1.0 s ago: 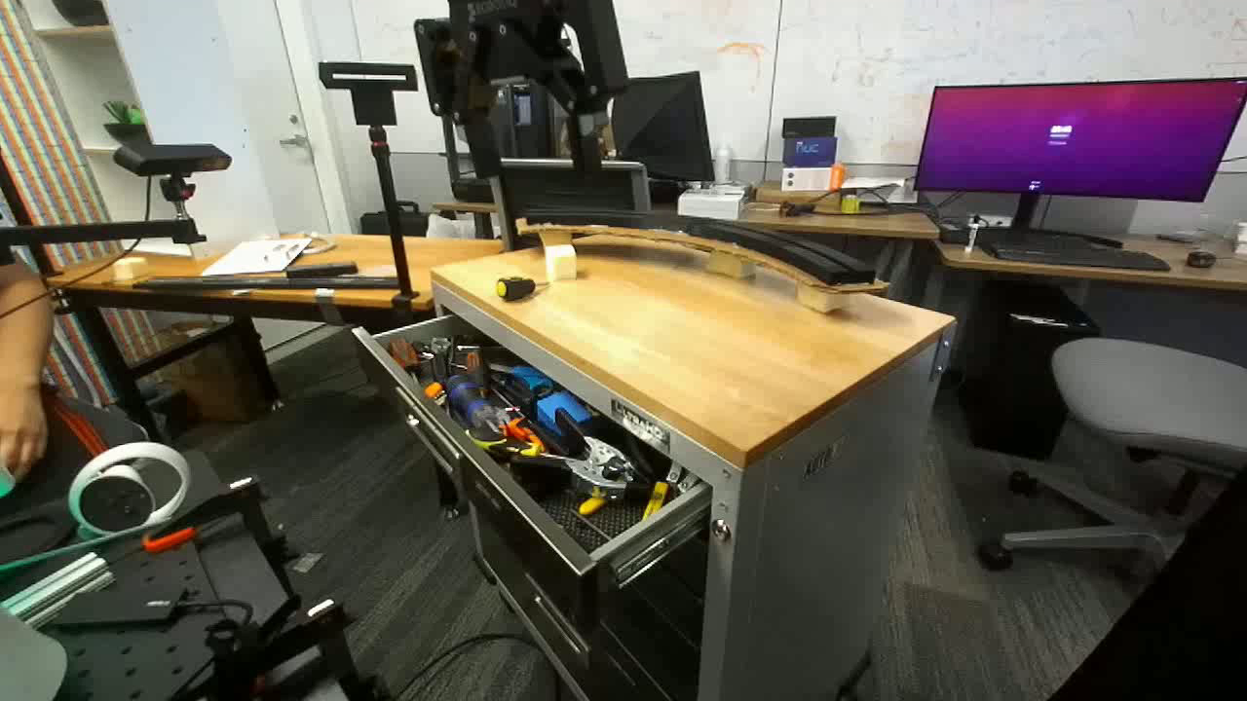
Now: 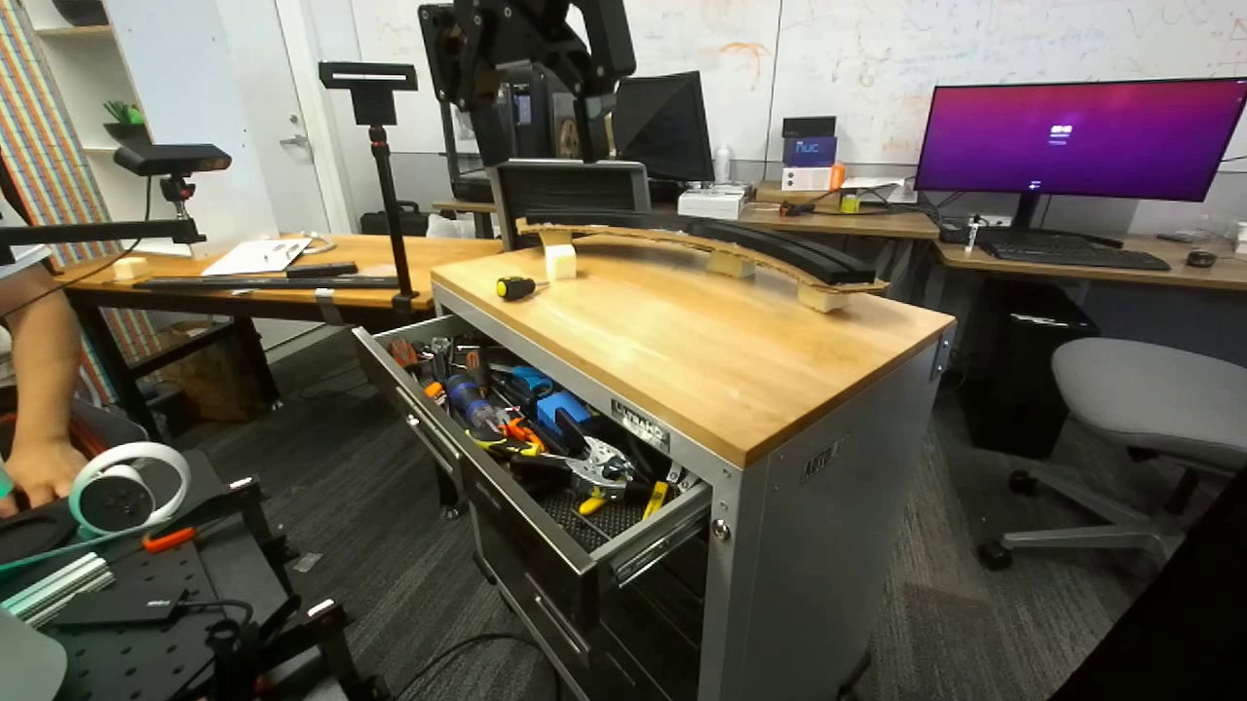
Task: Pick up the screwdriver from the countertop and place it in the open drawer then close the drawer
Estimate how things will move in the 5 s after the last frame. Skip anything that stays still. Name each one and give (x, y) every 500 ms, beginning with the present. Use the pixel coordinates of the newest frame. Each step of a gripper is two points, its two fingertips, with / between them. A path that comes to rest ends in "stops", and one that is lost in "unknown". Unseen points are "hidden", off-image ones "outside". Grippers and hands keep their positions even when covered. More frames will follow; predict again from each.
black and yellow stubby screwdriver: (516, 288) (516, 288) (516, 288) (516, 288) (516, 288) (516, 288) (516, 288) (518, 288) (524, 288) (507, 286) (452, 286)
gripper: (596, 161)/(502, 167) (575, 229)/(498, 230) (518, 278)/(458, 279) (503, 285)/(451, 287) (510, 280)/(460, 287) (526, 283)/(476, 293) (541, 289)/(493, 297) (528, 285)/(480, 288) (544, 282)/(516, 289) (524, 288)/(507, 290) (467, 289)/(447, 292)

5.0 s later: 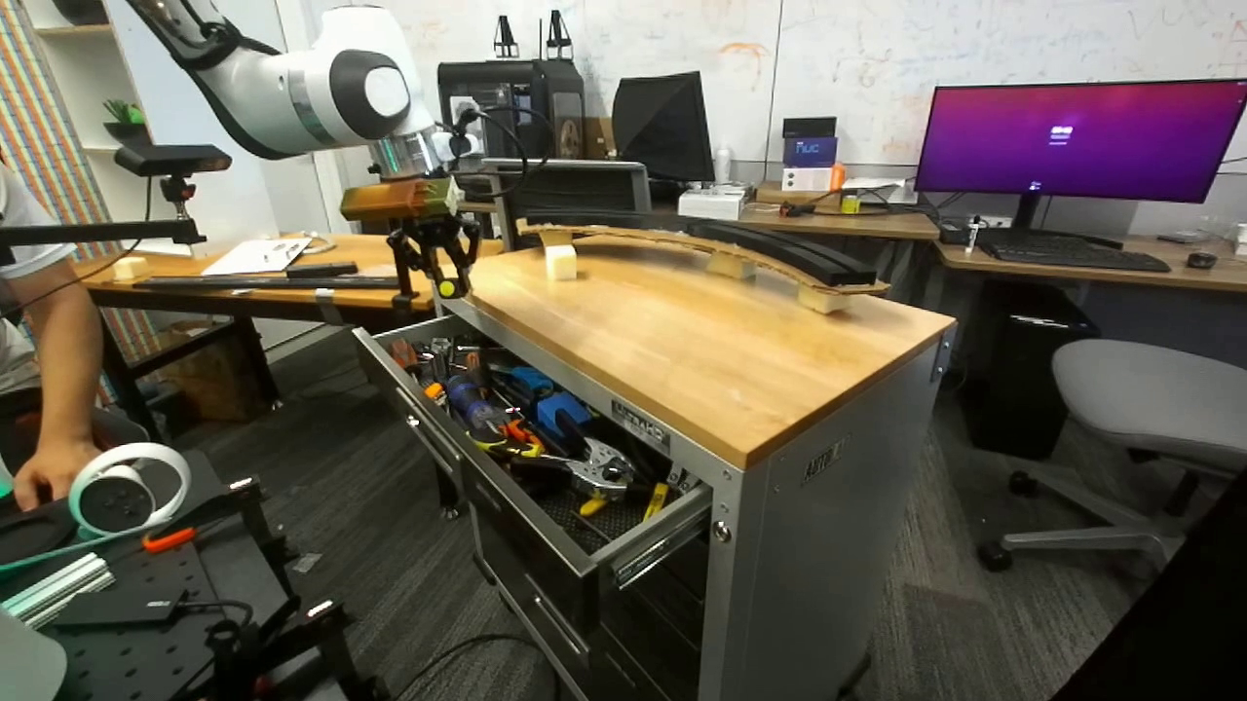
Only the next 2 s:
black and yellow stubby screwdriver: (452, 286) (454, 355) stops
gripper: (467, 289)/(447, 292) (472, 306)/(419, 316) (434, 390)/(375, 391) (436, 409)/(385, 409) (434, 425)/(398, 426)

